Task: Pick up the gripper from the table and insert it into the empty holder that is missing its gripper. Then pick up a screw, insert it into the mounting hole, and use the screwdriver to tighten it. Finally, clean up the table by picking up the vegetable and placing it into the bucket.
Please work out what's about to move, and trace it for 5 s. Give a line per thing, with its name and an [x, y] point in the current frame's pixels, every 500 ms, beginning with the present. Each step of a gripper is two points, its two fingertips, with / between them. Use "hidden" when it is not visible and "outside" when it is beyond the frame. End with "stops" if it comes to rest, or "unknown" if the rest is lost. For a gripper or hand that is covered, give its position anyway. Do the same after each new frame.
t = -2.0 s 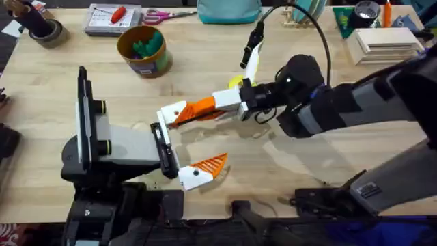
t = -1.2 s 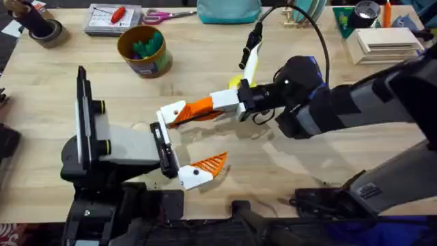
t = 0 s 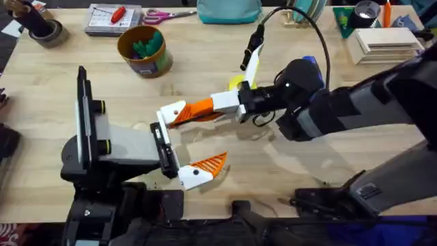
right gripper: [190, 111]/[193, 120] [190, 111]/[193, 120] [188, 107]/[194, 123] [201, 91]/[202, 105] [242, 49]/[242, 73] [292, 0]/[292, 23] [299, 5]/[309, 31] [318, 27]/[333, 38] [312, 68]/[318, 72] [311, 72]/[317, 74] [294, 85]/[300, 87]

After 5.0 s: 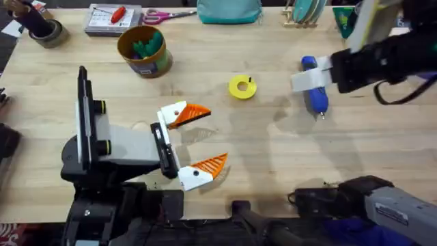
right gripper: [294, 85]/[300, 87] [260, 93]/[268, 94] [249, 85]/[257, 87] [242, 77]/[251, 79] [241, 80]/[250, 81] [240, 82]/[249, 82] [240, 83]/[250, 82] [240, 84]/[250, 83] [241, 84]/[250, 83] [245, 82]/[250, 82] [247, 81]/[250, 81]

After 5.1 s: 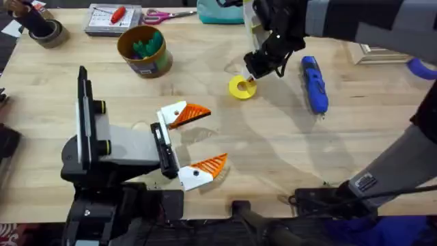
small black screw: [249, 81] [253, 61] [262, 35] [236, 45] [201, 66] hidden hidden hidden hidden hidden hidden
right gripper: [247, 81]/[250, 81] [251, 59]/[255, 59] [261, 32]/[264, 33] [235, 43]/[237, 44] [199, 64]/[202, 64] [178, 87]/[180, 85] [174, 94]/[176, 92] [170, 102]/[172, 99] [167, 109]/[169, 106] [167, 112]/[169, 109] [168, 114]/[170, 111]

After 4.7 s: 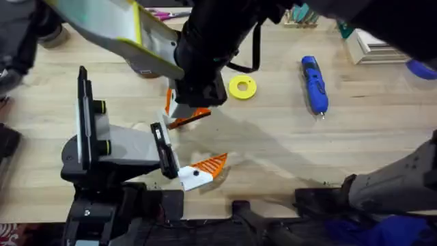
right gripper: [167, 113]/[169, 110] [168, 114]/[170, 111] [170, 113]/[172, 110] [171, 114]/[173, 111] [172, 114]/[174, 112] [172, 115]/[174, 112] [173, 115]/[174, 112] [173, 116]/[174, 112] [173, 128]/[173, 101] [176, 137]/[172, 89] [186, 128]/[182, 82]

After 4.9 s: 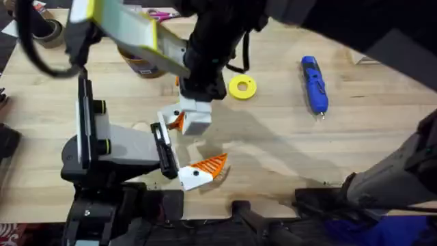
orange ribbed gripper finger: [190, 114] [190, 114] [190, 114] [190, 114] [190, 114] [190, 114] [190, 114] [193, 120] [198, 133] stops
small black screw: [176, 113] [176, 113] [176, 113] [176, 113] [176, 113] [176, 113] [176, 113] [178, 119] [182, 133] stops
left gripper: [211, 113]/[227, 153] [211, 113]/[227, 153] [211, 113]/[227, 153] [211, 113]/[227, 153] [211, 113]/[227, 153] [211, 113]/[227, 153] [211, 113]/[227, 153] [213, 119]/[225, 146] [218, 131]/[219, 133] stops
right gripper: [180, 128]/[177, 82] [208, 125]/[205, 82] [235, 121]/[232, 82] [256, 119]/[253, 83] [251, 127]/[246, 91] [248, 131]/[242, 94] [247, 130]/[242, 92] [247, 130]/[242, 92] [254, 123]/[251, 89] [286, 91]/[300, 70] [319, 59]/[349, 52]

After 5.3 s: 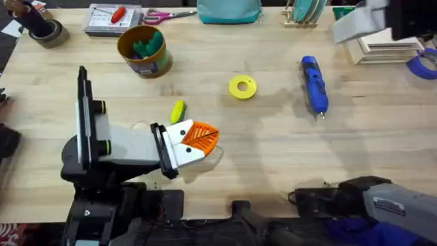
blue electric screwdriver: [315, 85] [315, 85] [315, 85] [315, 85] [315, 85] [315, 85] [314, 86] [318, 67] hidden hidden hidden
right gripper: [337, 42]/[376, 42] [321, 58]/[366, 55] [302, 69]/[340, 64] [301, 74]/[335, 71] [294, 81]/[325, 78] [290, 84]/[323, 80] [302, 82]/[320, 80] [307, 60]/[326, 60] outside outside outside

